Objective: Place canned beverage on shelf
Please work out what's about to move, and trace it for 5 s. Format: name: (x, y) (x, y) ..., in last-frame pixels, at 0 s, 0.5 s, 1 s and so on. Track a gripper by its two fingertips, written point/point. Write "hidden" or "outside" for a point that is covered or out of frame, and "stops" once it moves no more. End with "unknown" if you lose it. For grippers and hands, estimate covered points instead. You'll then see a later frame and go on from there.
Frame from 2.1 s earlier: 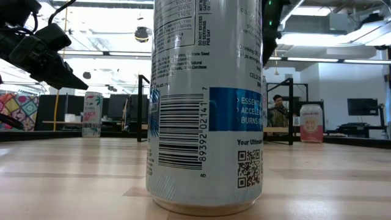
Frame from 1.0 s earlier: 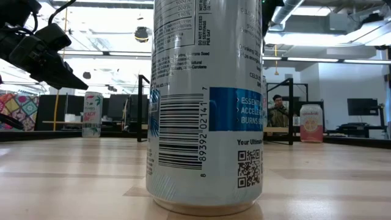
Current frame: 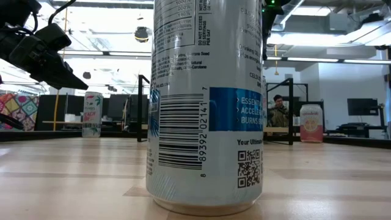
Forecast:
robot's left gripper: (87, 87)/(87, 87) (87, 87)/(87, 87) (87, 87)/(87, 87) (87, 87)/(87, 87) (87, 87)/(87, 87) (87, 87)/(87, 87) (90, 87)/(90, 87) (97, 74)/(97, 74) (97, 70)/(98, 69) (131, 24)/(131, 24) (185, 26)/(177, 13)
robot's right gripper: (244, 84)/(244, 84) (245, 85)/(245, 85) (256, 69)/(256, 69) (261, 80)/(261, 80) (264, 59)/(264, 59) (243, 13)/(243, 13) (228, 15)/(228, 15) (228, 13)/(228, 13) (224, 20)/(224, 20) (222, 23)/(222, 23) (236, 40)/(236, 40)

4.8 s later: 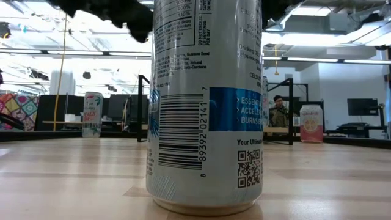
robot's left gripper: (162, 24)/(158, 18) (210, 30)/(197, 6) (229, 54)/(212, 31) (227, 68)/(207, 53) (226, 82)/(205, 65) (221, 85)/(204, 71) (225, 55)/(214, 41) (194, 67)/(194, 62) (191, 87)/(194, 85) (193, 89)/(198, 87) (190, 88)/(197, 88)
robot's right gripper: (226, 29)/(226, 29) (242, 45)/(242, 45) (244, 48)/(244, 48) (241, 46)/(241, 46) stops

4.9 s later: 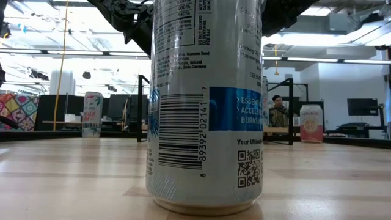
robot's left gripper: (190, 89)/(196, 89) (189, 73)/(195, 72) (151, 39)/(151, 30) (119, 35)/(119, 34) (116, 42)/(116, 42) stops
robot's right gripper: (240, 46)/(240, 46) (234, 48)/(234, 48) (201, 84)/(201, 84) (204, 96)/(204, 96) (200, 91)/(200, 91) (197, 88)/(197, 88) (188, 95)/(188, 95) (183, 91)/(183, 91) (182, 89)/(182, 89) (180, 86)/(180, 86) (177, 87)/(177, 87)

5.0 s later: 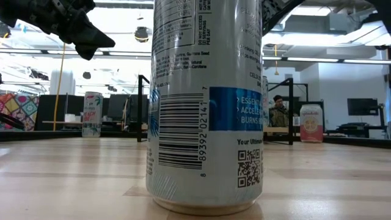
robot's left gripper: (115, 43)/(115, 43) (115, 47)/(115, 47) (137, 61)/(137, 61) (150, 84)/(150, 84) (156, 96)/(156, 96) (157, 96)/(157, 96) (157, 96)/(157, 96) (158, 96)/(158, 96) (157, 94)/(157, 94) (149, 50)/(149, 50) (131, 9)/(131, 9)
robot's right gripper: (177, 87)/(177, 87) (184, 87)/(184, 87) (180, 59)/(180, 59) (182, 63)/(182, 63) (183, 65)/(183, 65) (183, 66)/(183, 66) (184, 64)/(184, 64) (192, 53)/(192, 53) (206, 51)/(206, 51) (275, 64)/(275, 64) (299, 96)/(303, 96)

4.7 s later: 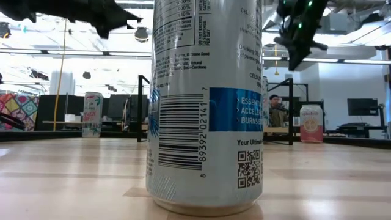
robot's left gripper: (143, 25)/(143, 25) (129, 12)/(129, 12) (129, 13)/(129, 13) (129, 16)/(129, 16) (129, 18)/(129, 18) (129, 19)/(129, 19) (129, 20)/(129, 20) (129, 21)/(129, 21) (129, 23)/(129, 23) stops
robot's right gripper: (288, 76)/(288, 76) (298, 102)/(306, 101) (294, 101)/(309, 100) (301, 115)/(309, 112) (309, 103)/(311, 103) (318, 115)/(320, 111) (311, 116)/(313, 114) (296, 91)/(306, 87) (290, 96)/(309, 95) (297, 107)/(318, 105) (302, 105)/(326, 103)

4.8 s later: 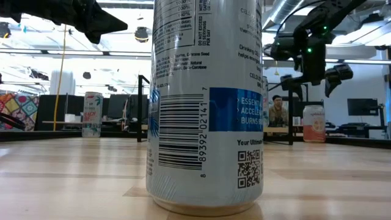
slim white printed can: (258, 101) (258, 101) (258, 101) (258, 101) (258, 101) (258, 101) (257, 100) (260, 117) stops
robot's left gripper: (128, 26)/(128, 26) (128, 25)/(128, 25) (128, 25)/(128, 25) (128, 25)/(128, 25) (128, 25)/(128, 25) (128, 26)/(128, 26) (128, 26)/(128, 26) (128, 26)/(128, 26) (128, 32)/(128, 32) (131, 42)/(131, 42) (133, 41)/(133, 41)
robot's right gripper: (301, 107)/(324, 104) (304, 112)/(328, 113) (298, 120)/(320, 121) (300, 124)/(319, 125) (309, 126)/(317, 126) (295, 129)/(296, 129) (306, 100)/(306, 100) (310, 110)/(310, 110) (328, 110)/(328, 110) (318, 97)/(318, 97) (300, 67)/(300, 67)

